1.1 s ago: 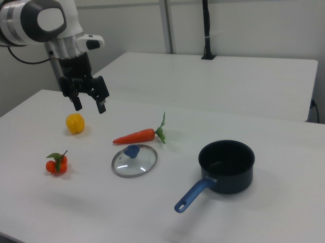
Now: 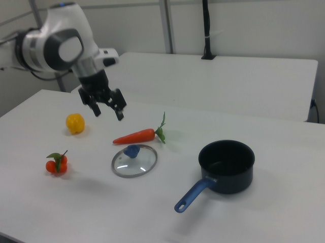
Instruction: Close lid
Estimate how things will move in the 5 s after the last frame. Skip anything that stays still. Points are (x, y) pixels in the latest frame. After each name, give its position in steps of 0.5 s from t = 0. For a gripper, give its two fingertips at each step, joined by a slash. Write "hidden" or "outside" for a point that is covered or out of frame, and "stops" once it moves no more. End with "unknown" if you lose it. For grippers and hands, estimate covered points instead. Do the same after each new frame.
glass lid with blue knob: (135, 160) (135, 160) (135, 160) (135, 160) (137, 157) (149, 141) (168, 134) (200, 144) (216, 149) (220, 151) (224, 153)
gripper: (120, 119)/(99, 116) (133, 139)/(112, 135) (139, 151)/(119, 148) (142, 155)/(124, 152) (138, 154)/(126, 151) (142, 139)/(131, 135) (173, 124)/(161, 120) (209, 136)/(196, 131) (225, 146)/(211, 140) (232, 150)/(218, 143) (229, 148)/(216, 142)

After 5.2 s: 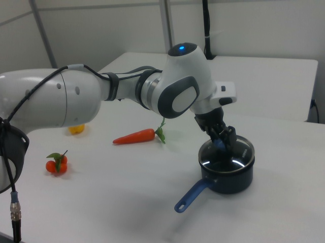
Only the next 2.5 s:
gripper: (229, 149)/(216, 142) (229, 150)/(216, 143) (230, 151)/(214, 142) (227, 144)/(207, 134) (172, 115)/(152, 110) (119, 100)/(97, 98)

